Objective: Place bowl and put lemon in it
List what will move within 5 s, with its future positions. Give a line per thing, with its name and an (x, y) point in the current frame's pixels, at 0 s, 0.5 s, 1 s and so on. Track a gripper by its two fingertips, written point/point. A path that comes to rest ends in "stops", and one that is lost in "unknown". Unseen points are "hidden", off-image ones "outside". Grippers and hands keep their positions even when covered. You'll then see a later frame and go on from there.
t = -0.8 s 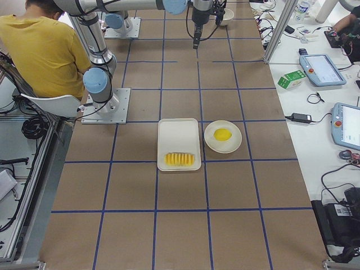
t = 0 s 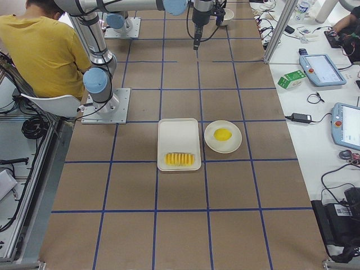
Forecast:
white bowl: (224, 17) (224, 17) (224, 17) (224, 17) (224, 17) (223, 17) (222, 18) (221, 17) (218, 21) (212, 31) (206, 40)
yellow lemon: (222, 134) (222, 134) (222, 134) (222, 134) (222, 134) (222, 134) (222, 133) (220, 122) (219, 104) (217, 86) (215, 68)
left gripper: (196, 50)/(196, 44) (203, 72)/(203, 66) (210, 94)/(210, 87) (217, 116)/(217, 108) (225, 135)/(224, 126) (225, 138)/(224, 130) (224, 138)/(223, 130) (223, 128)/(222, 120) (221, 110)/(220, 102) (218, 91)/(217, 84) (215, 73)/(215, 66)
right gripper: outside outside outside (219, 12)/(219, 8) (220, 16)/(220, 12) (221, 16)/(220, 13) (221, 15)/(221, 13) (220, 14)/(220, 12) (217, 18)/(217, 16) (211, 27)/(211, 25) (205, 37)/(205, 34)

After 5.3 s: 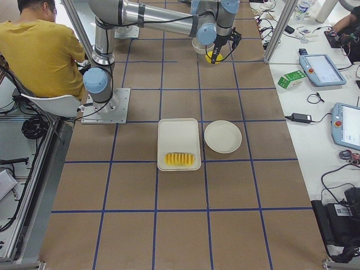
white bowl: (202, 45) (202, 48) (201, 52) stops
yellow lemon: (214, 57) (213, 53) (213, 49) (211, 47) (208, 46) (205, 48) (202, 51) (200, 54) stops
left gripper: (213, 63)/(213, 56) (213, 59)/(213, 52) (212, 55)/(212, 49) (210, 53)/(210, 46) (207, 51)/(207, 45) (205, 52)/(205, 47) (202, 55)/(203, 49) (201, 56)/(201, 51) (206, 50)/(206, 44) (202, 52)/(202, 46) (197, 56)/(197, 49)

